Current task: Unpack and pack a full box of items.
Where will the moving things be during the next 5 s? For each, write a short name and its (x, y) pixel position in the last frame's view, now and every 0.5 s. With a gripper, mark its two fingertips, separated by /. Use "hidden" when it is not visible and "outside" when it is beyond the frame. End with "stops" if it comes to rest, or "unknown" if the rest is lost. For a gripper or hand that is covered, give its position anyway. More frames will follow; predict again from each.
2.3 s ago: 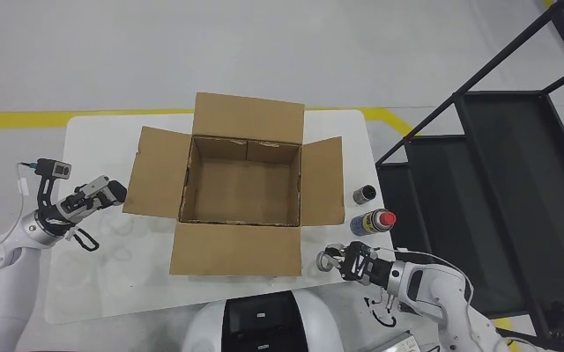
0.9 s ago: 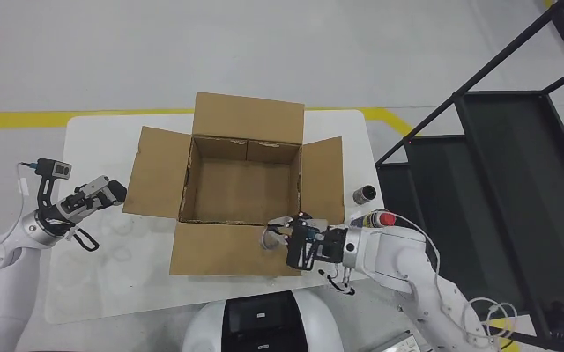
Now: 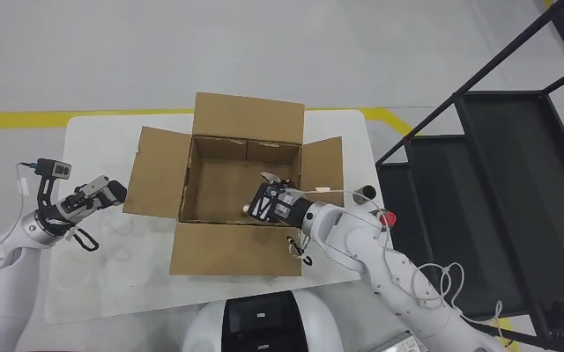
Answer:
white tape roll: (248, 209) (237, 221) (247, 210) stops
blue spray can with red cap: (371, 223) (371, 223) (371, 223) (371, 223) (371, 223) (371, 223) (374, 219) (379, 213) (393, 197) (366, 193) (327, 182)
robot's right gripper: (249, 207)/(266, 173) (264, 243)/(289, 180) (321, 243)/(356, 187) (327, 235)/(364, 182) (367, 227)/(403, 198) (361, 229)/(397, 206) (360, 224)/(389, 207) (376, 213)/(393, 201) (386, 207)/(406, 183) (358, 204)/(377, 176) (320, 196)/(337, 164)

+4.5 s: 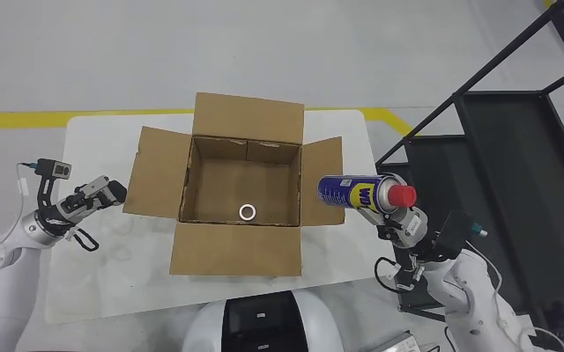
blue spray can with red cap: (366, 193) (327, 182) (272, 182) (258, 187) (261, 185) (268, 183) (268, 181) (268, 181) (249, 190) (224, 202) (228, 205)
robot's right gripper: (358, 204)/(377, 176) (320, 196)/(337, 164) (259, 196)/(267, 167) (252, 203)/(259, 166) (238, 212)/(253, 154) (256, 206)/(279, 149) (251, 203)/(279, 156) (256, 200)/(286, 158) (220, 228)/(245, 184) (217, 212)/(237, 167) (295, 204)/(319, 154)

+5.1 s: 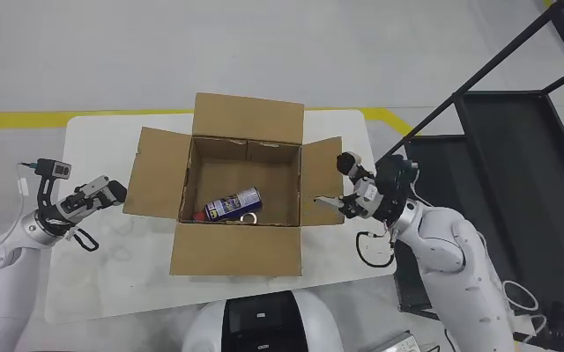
dark metal cylinder: hidden (364, 194) (364, 194) (364, 194) (364, 194) (366, 191) (367, 172) (338, 153) (315, 159) (285, 160) (255, 165)
robot's right gripper: (313, 202)/(339, 156) (333, 201)/(362, 158) (360, 196)/(399, 167) (352, 202)/(388, 181) (346, 199)/(381, 182) (352, 195)/(372, 186) (367, 167)/(382, 159) (326, 162)/(341, 145) (306, 164)/(319, 147) (266, 164)/(279, 146) (243, 173)/(253, 158)

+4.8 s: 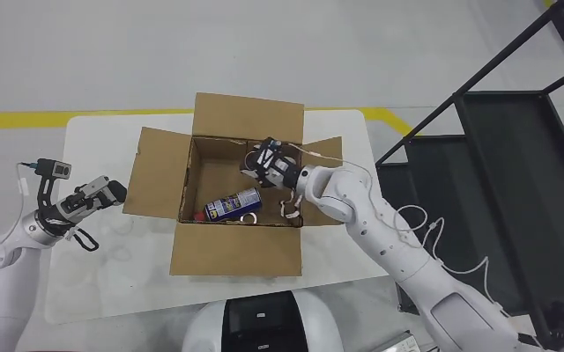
dark metal cylinder: (256, 162) (254, 170) (253, 176) stops
robot's left gripper: (128, 186)/(103, 180) (128, 186)/(103, 180) (128, 186)/(103, 180) (138, 189)/(105, 185) (160, 193)/(134, 198) (174, 193)/(146, 196) (192, 184)/(179, 182) (201, 193)/(207, 196) (204, 198)/(214, 205) (195, 191)/(187, 198) (195, 191)/(186, 197)
robot's right gripper: (242, 170)/(253, 153) (245, 175)/(254, 161) (236, 193)/(257, 154) (248, 202)/(272, 152) (310, 180)/(338, 147) (314, 180)/(341, 149) (341, 171)/(359, 167) (283, 207)/(301, 191) (257, 219)/(283, 198) (299, 192)/(307, 179) (314, 185)/(315, 175)

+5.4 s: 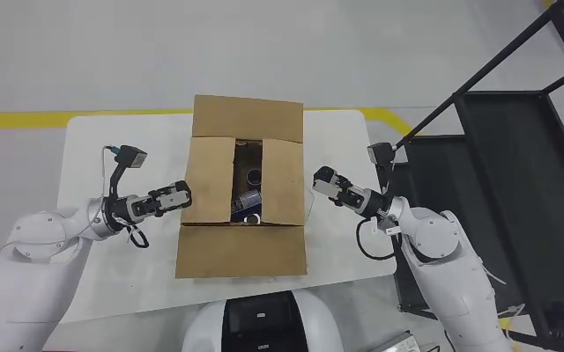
robot's left gripper: (195, 191)/(186, 197) (195, 191)/(186, 197) (195, 191)/(186, 197) (179, 175)/(178, 177) (174, 142)/(172, 136) (169, 126)/(170, 118) (185, 117)/(194, 111) (192, 108)/(205, 98) (198, 107)/(200, 96) (193, 111)/(190, 103) (200, 132)/(195, 127)
robot's right gripper: (314, 185)/(315, 175) (314, 185)/(315, 175) (314, 185)/(315, 175) (318, 211)/(320, 208) (310, 250)/(318, 246) (310, 248)/(321, 253) (299, 270)/(305, 277) (302, 280)/(304, 288) (288, 286)/(292, 291) (291, 291)/(302, 298) (291, 257)/(292, 266)

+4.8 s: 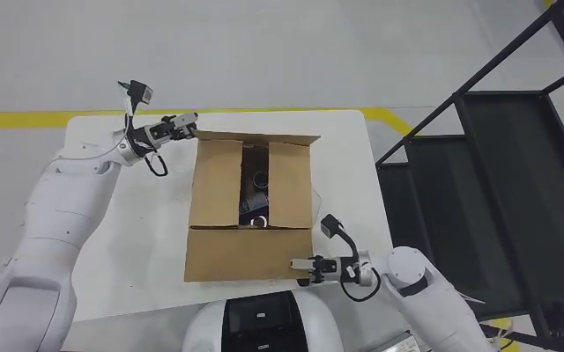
robot's left gripper: (200, 123)/(194, 116) (203, 147)/(201, 147) (202, 157)/(202, 159) (203, 163)/(203, 163) (202, 174)/(206, 175) stops
robot's right gripper: (291, 263)/(297, 275) (295, 245)/(289, 253) (296, 202)/(291, 217) (294, 189)/(295, 205) (305, 186)/(304, 201) (308, 201)/(315, 211) (289, 206)/(307, 210) (291, 187)/(307, 198) (310, 173)/(320, 186) (298, 195)/(309, 209) (297, 179)/(307, 198)

